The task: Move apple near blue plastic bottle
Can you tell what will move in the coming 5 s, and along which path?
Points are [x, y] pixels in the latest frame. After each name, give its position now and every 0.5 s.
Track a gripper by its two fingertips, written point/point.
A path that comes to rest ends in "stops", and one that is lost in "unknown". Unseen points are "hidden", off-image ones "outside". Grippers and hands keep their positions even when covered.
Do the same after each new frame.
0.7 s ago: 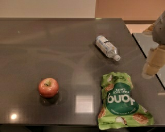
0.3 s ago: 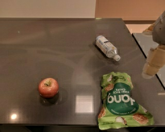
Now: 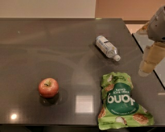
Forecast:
red apple: [49, 88] [49, 88] [49, 88] [49, 88] [49, 88] [49, 88] [49, 88] [49, 88] [49, 88] [48, 85] [51, 77]
robot gripper: [142, 75]/[137, 33] [124, 74]/[115, 35] [110, 76]/[99, 39] [97, 81]/[85, 45] [84, 85]/[72, 50] [76, 92]/[65, 57] [69, 99]/[57, 63] [61, 102]/[49, 68] [55, 101]/[44, 72] [52, 93]/[46, 78] [55, 86]/[48, 71]

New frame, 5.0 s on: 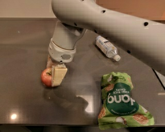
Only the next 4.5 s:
red apple: [51, 77] [58, 60] [67, 50] [77, 44] [86, 37] [89, 41] [91, 44] [92, 47] [90, 48] [90, 49]
robot gripper: [55, 86]/[48, 71] [62, 68]/[56, 53] [71, 57]/[65, 44] [80, 51]/[75, 38] [89, 44]/[85, 32] [91, 47]/[87, 35] [93, 50]/[89, 38] [93, 53]/[90, 41] [92, 54]/[89, 42] [92, 54]/[88, 43]

